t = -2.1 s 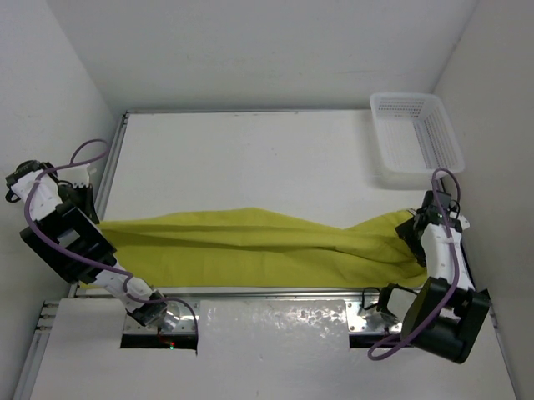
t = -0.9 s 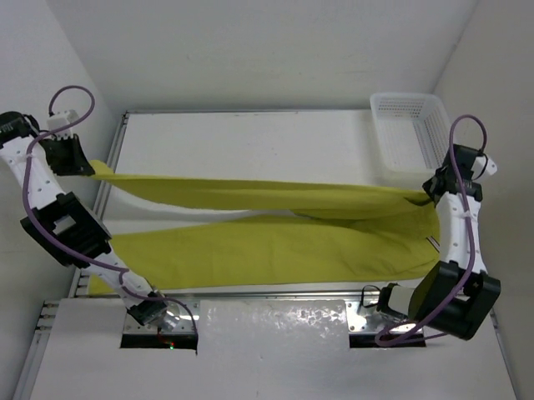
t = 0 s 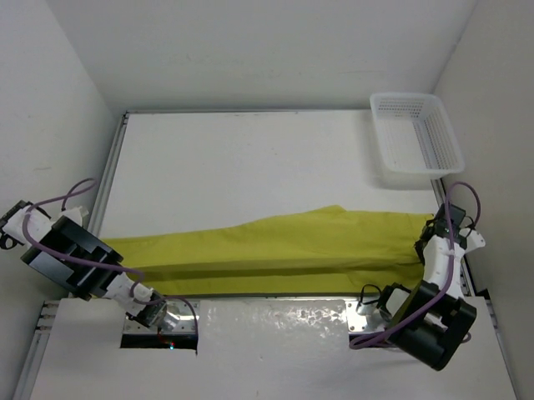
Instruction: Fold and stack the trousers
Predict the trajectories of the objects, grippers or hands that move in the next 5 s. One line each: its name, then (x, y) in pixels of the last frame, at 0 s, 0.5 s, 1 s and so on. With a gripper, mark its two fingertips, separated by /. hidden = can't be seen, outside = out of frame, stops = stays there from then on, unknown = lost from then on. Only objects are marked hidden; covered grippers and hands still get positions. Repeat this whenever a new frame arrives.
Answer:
yellow-green trousers: (274, 256) (274, 258) (275, 258) (277, 236) (279, 231) (275, 232) (257, 229) (256, 223) (277, 221) (287, 223) (290, 223)
robot's left gripper: (89, 270)/(89, 270) (62, 277)/(78, 275) (107, 274)/(117, 274) (108, 248)/(118, 250) (89, 204)/(106, 203) (100, 242)/(124, 233) (99, 236)/(99, 236) (109, 168)/(110, 168) (232, 176)/(232, 176) (272, 194)/(272, 194) (275, 196)/(280, 215)
robot's right gripper: (425, 259)/(425, 259) (437, 243)/(450, 267) (397, 242)/(397, 242) (399, 218)/(399, 218) (407, 207)/(408, 208) (406, 206)/(407, 207) (407, 209)/(409, 210) (385, 226)/(387, 227) (377, 231)/(379, 232) (376, 229)/(378, 230) (356, 198)/(371, 201)

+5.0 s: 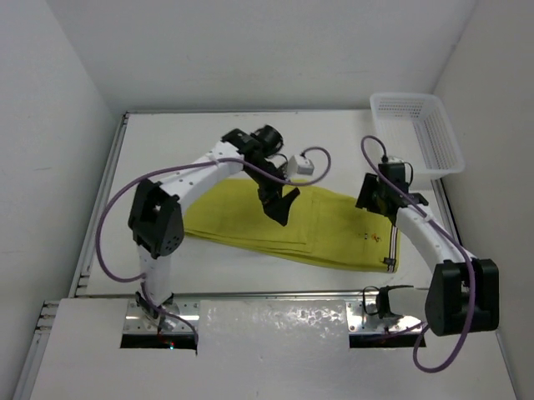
yellow-green trousers: (290, 223) (290, 223) (290, 223) (261, 219) (241, 203) (241, 214) (249, 220) (254, 221) (254, 220) (267, 196) (300, 155)
robot's left gripper: (278, 202)/(284, 221) (177, 201)/(194, 202) (198, 209)/(205, 210) (177, 205)/(177, 205) (195, 158)/(195, 158) (262, 206)/(262, 206) (288, 208)/(289, 211) (265, 168)/(276, 181) (197, 185)/(213, 190) (216, 176)/(216, 176) (256, 136)/(257, 136)
robot's right gripper: (360, 201)/(375, 206) (325, 209)/(344, 210) (367, 233)/(387, 241) (366, 239)/(384, 246) (309, 223)/(322, 224) (293, 208)/(303, 210) (290, 205)/(302, 208) (340, 173)/(358, 179) (301, 226)/(313, 229) (309, 184)/(309, 184) (347, 146)/(351, 147)

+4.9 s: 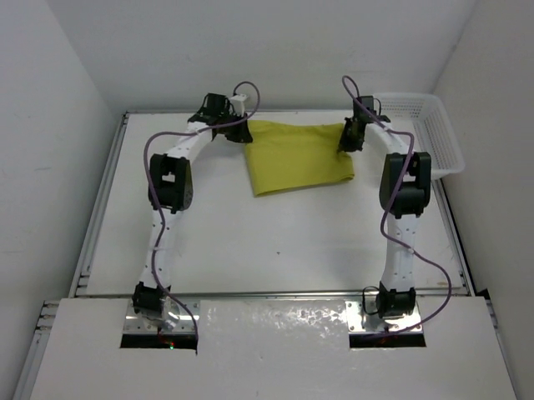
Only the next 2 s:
robot's left gripper: (250, 140)/(250, 140) (237, 120)/(257, 123) (196, 85)/(221, 93) (165, 217)/(190, 226) (151, 211)/(178, 222)
robot's right gripper: (342, 149)/(343, 149) (343, 136)/(363, 142) (344, 139)/(370, 142) (348, 240)/(374, 247) (352, 240)/(379, 247)

